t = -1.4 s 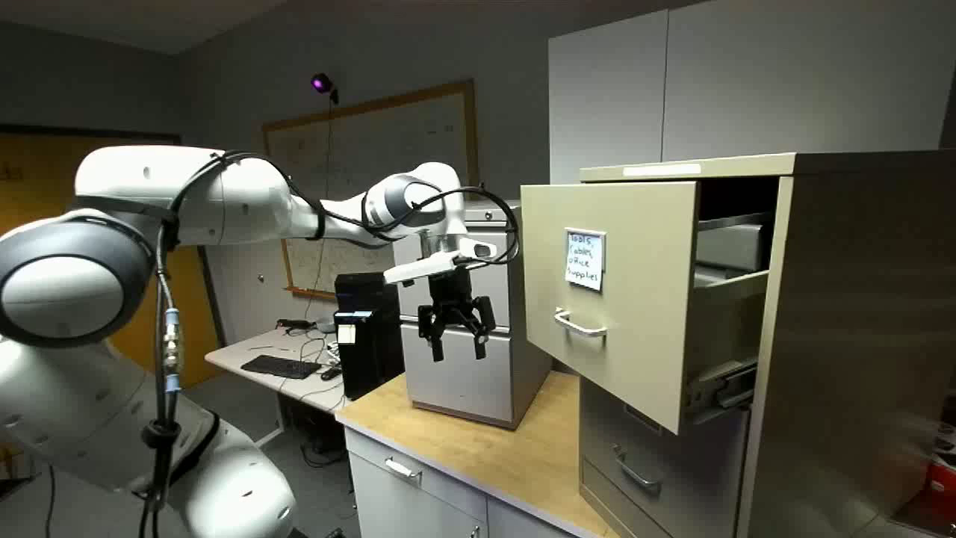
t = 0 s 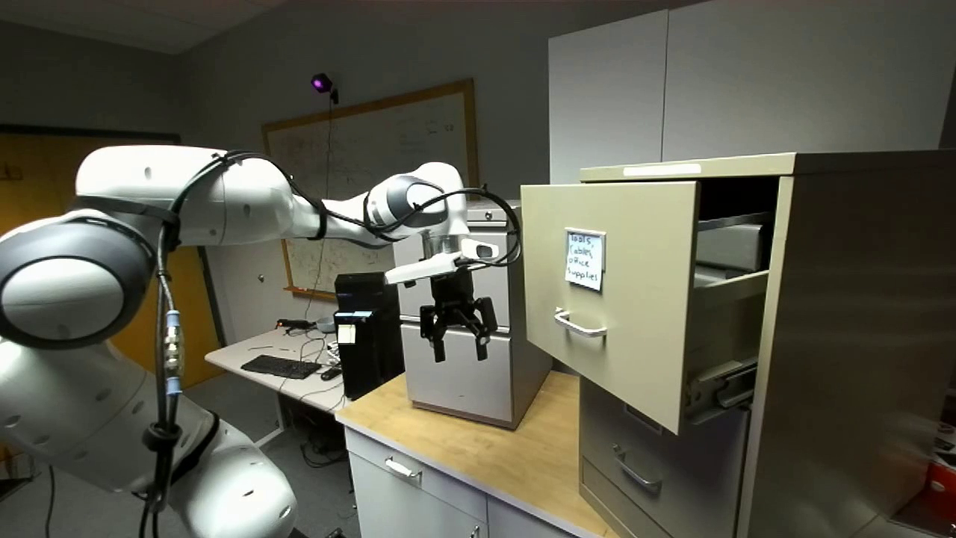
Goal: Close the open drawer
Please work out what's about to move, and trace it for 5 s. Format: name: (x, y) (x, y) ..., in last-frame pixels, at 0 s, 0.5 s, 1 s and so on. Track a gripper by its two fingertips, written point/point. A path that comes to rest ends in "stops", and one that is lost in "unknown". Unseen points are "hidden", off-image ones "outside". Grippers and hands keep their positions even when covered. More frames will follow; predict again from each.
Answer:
beige filing cabinet drawer: (639, 296) (639, 296) (639, 296) (639, 296) (639, 296) (641, 296) (644, 294) (648, 293) (656, 291) (664, 287) (668, 285)
gripper: (482, 359)/(443, 361) (496, 359)/(457, 357) (519, 357)/(487, 345) (540, 352)/(517, 327) (572, 356)/(558, 316) (590, 345)/(588, 322) (595, 341)/(596, 329) (603, 337)/(603, 327) (608, 329)/(607, 320) (617, 321)/(616, 313) (621, 321)/(620, 312)

